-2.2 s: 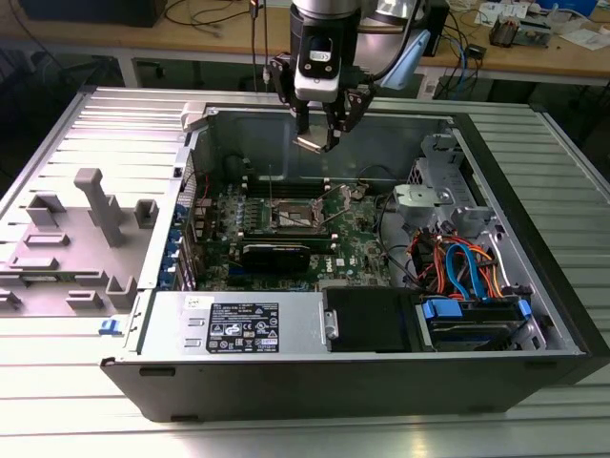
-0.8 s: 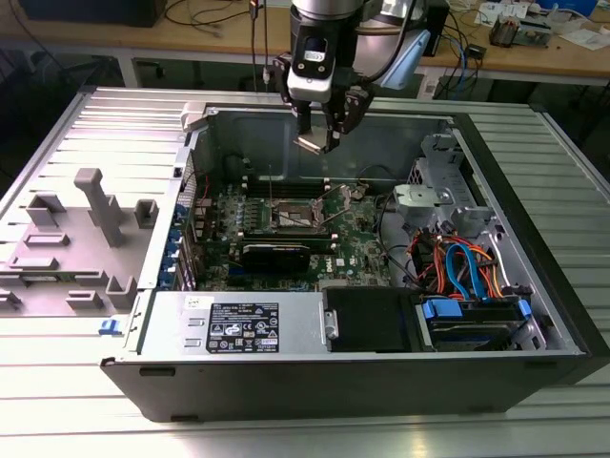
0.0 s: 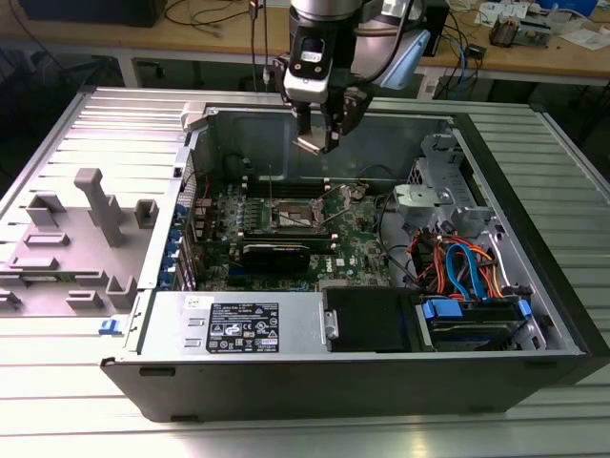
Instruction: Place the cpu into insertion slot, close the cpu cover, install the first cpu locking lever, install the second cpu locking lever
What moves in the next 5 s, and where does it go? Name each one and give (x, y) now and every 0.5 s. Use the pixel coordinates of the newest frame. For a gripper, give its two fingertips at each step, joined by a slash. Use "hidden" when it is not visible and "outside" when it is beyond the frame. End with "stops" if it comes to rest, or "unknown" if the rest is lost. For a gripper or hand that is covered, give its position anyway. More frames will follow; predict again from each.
silver CPU chip: (314, 141) (314, 142) (314, 143) (314, 143) (314, 143) (314, 144) (314, 145) (314, 147) (314, 149) stops
gripper: (329, 147)/(305, 133) (328, 148)/(305, 134) (328, 150)/(306, 134) (328, 150)/(307, 135) (328, 151)/(307, 135) (328, 152)/(308, 135) (328, 153)/(309, 136) (327, 155)/(309, 138) (327, 158)/(309, 141) (326, 161)/(309, 143) (325, 163)/(310, 145)

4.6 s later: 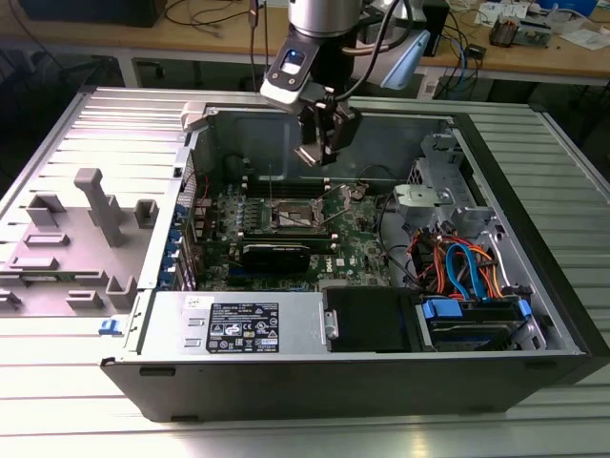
silver CPU chip: (314, 153) (314, 154) (314, 155) (314, 155) (313, 157) (313, 161) (312, 163) (311, 164) stops
gripper: (326, 161)/(310, 144) (325, 164)/(310, 145) (325, 164)/(310, 145) (325, 164)/(310, 145) (325, 164)/(310, 145) (322, 171)/(311, 151) (321, 173)/(311, 154) (320, 175)/(310, 156) (317, 178)/(308, 158) stops

